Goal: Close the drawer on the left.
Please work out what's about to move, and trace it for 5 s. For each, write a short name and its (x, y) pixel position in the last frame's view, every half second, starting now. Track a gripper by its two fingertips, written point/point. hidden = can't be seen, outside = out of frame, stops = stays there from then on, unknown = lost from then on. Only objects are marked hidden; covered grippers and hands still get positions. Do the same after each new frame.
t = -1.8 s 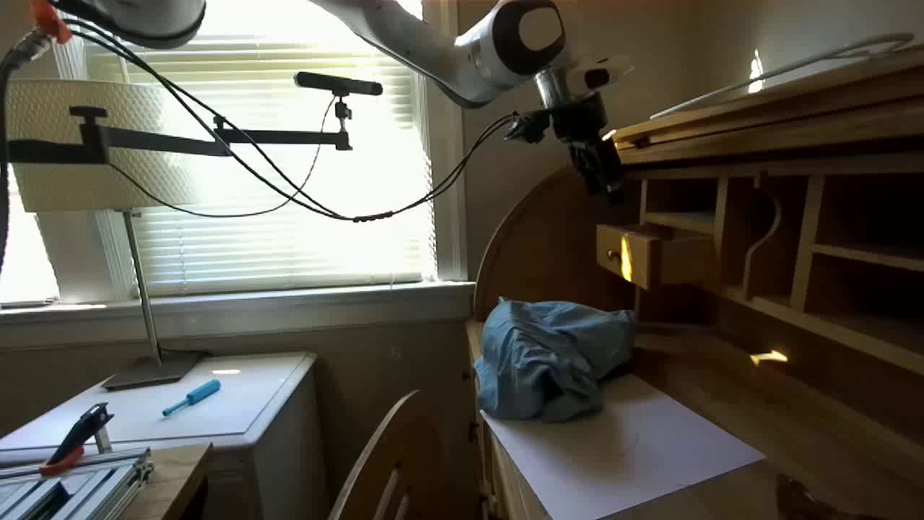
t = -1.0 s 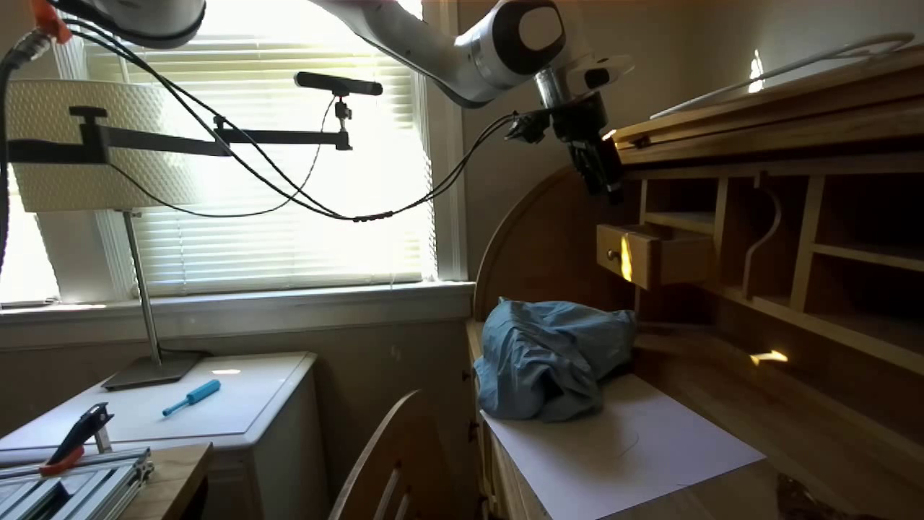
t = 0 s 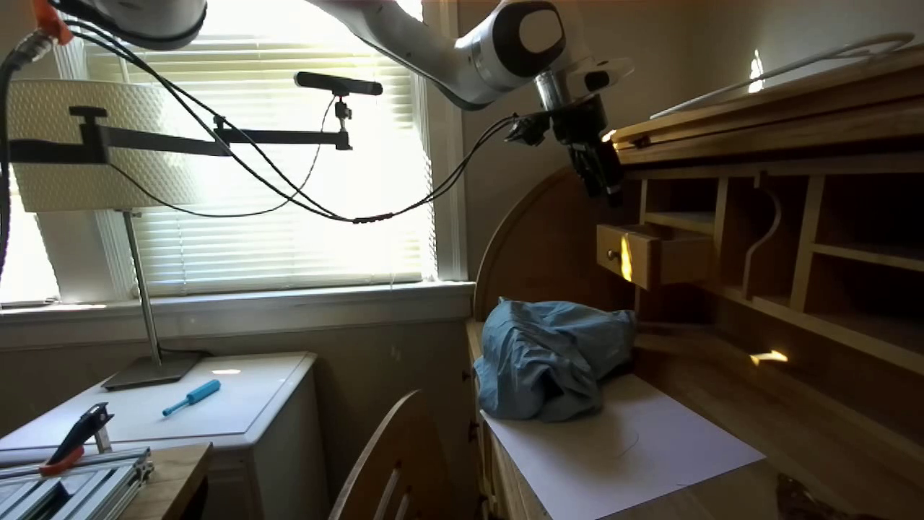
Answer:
gripper: (618, 205)/(598, 195) (611, 213)/(592, 210) (574, 189)/(559, 195) (566, 180)/(551, 187) (575, 169)/(559, 171) (586, 151)/(566, 149) (556, 200)/(542, 194) (545, 221)/(537, 212) (562, 238)/(554, 228) (585, 246)/(572, 233) (608, 254)/(589, 242)

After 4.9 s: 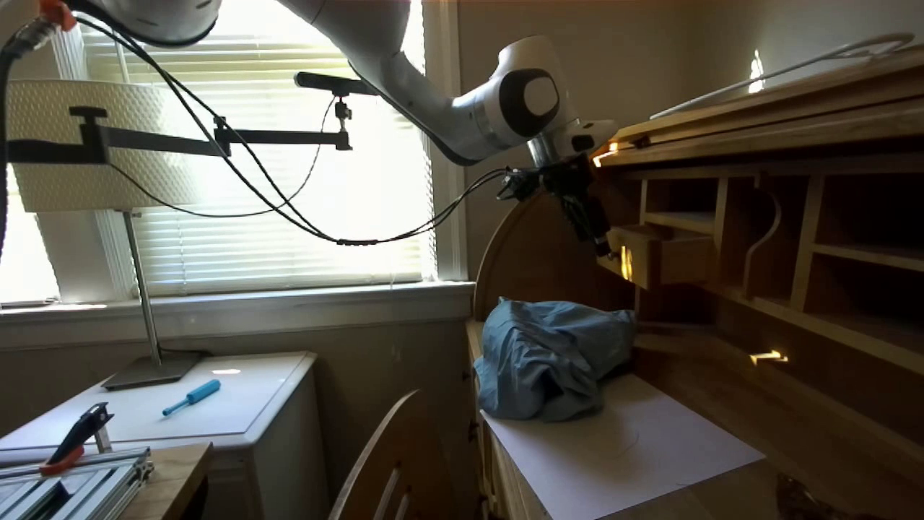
small wooden drawer: (654, 256) (655, 256) (655, 256) (656, 256) (657, 256) (662, 255) (666, 254) stops
gripper: (605, 254)/(587, 241) (612, 254)/(590, 243) (624, 260)/(602, 248) (632, 269)/(610, 257) (630, 268)/(609, 255) (658, 248)/(634, 237) (667, 245)/(641, 235) (676, 247)/(648, 238) (686, 248)/(656, 240) (672, 237)/(645, 231) (614, 194)/(593, 201)

